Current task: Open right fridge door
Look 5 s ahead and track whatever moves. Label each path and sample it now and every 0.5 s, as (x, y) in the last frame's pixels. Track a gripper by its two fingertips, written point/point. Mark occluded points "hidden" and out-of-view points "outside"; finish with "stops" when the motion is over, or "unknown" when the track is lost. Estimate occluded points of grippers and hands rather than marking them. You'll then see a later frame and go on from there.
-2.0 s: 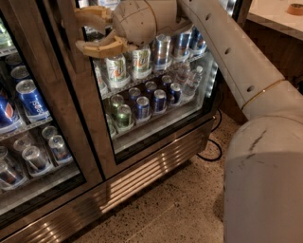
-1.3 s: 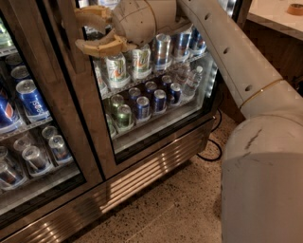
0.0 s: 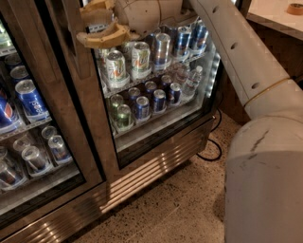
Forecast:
glass fridge door with steel frame: (147, 75) (147, 75) (148, 75) (149, 76) (150, 76) (150, 76) (150, 77) (150, 77) (151, 77) (152, 78) (153, 79)
robot gripper: (79, 37)/(71, 17) (78, 37)/(72, 17) (79, 37)/(73, 18) (80, 38)/(74, 18) (82, 40)/(76, 21) (83, 40)/(77, 21) (83, 41)/(77, 25) (82, 44)/(76, 32) (81, 45)/(75, 36) (82, 47)/(78, 36) (82, 46)/(79, 37)

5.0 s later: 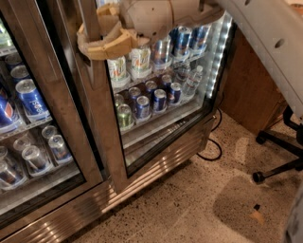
robot gripper: (82, 46)/(79, 37) (79, 43)/(77, 35) (79, 43)/(77, 35) (80, 43)/(78, 35) (81, 44)/(79, 36) (82, 47)/(79, 37) (84, 53)/(76, 37) (86, 60)/(74, 37) (94, 70)/(72, 30) (104, 83)/(70, 19) (115, 95)/(68, 8)

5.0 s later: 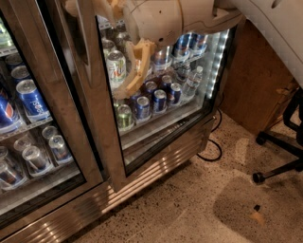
glass fridge door with steel frame: (152, 78) (154, 79) (153, 79) (155, 79) (156, 80) (157, 80) stops
robot gripper: (115, 95)/(68, 8) (117, 99)/(72, 7) (116, 96)/(70, 4) (125, 102)/(83, 0) (144, 117)/(104, 0) (163, 132)/(125, 0) (164, 133)/(128, 0) (203, 155)/(181, 0) (235, 198)/(227, 0) (232, 205)/(227, 0) (231, 206)/(226, 0)

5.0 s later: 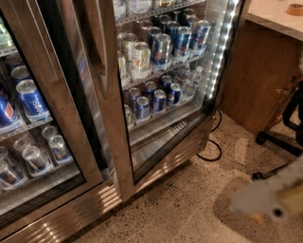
robot gripper: (231, 206)/(226, 0) (232, 206)/(226, 0) (232, 206)/(226, 0) (231, 206)/(226, 0) (231, 206)/(226, 0) (218, 234)/(201, 0) (208, 241)/(180, 15) (203, 241)/(167, 30) (224, 238)/(190, 15) (256, 229)/(224, 0) (285, 219)/(258, 0)

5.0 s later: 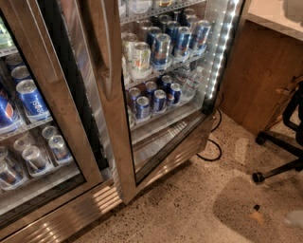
robot gripper: (285, 219)/(258, 0) (266, 173)/(261, 0) (263, 140)/(263, 0) (257, 136)/(261, 0) (232, 114)/(241, 0) (200, 87)/(211, 4) (178, 79)/(187, 8) (162, 73)/(168, 6) (142, 60)/(144, 1) (125, 64)/(128, 10) (111, 65)/(113, 19)

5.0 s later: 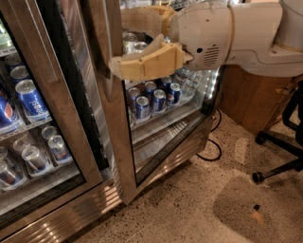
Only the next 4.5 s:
glass fridge door with steel frame: (161, 83) (159, 82) (159, 82) (159, 82) (159, 82) (160, 82) (160, 82) (165, 84) (168, 85) (168, 86)
robot gripper: (111, 65)/(113, 19) (100, 67)/(105, 19) (101, 59)/(105, 19) (107, 44)/(105, 20) (108, 38)/(105, 20) (108, 37)/(106, 17) (108, 35)/(107, 17) (102, 32)/(102, 23) (105, 33)/(105, 26) (105, 32)/(105, 26)

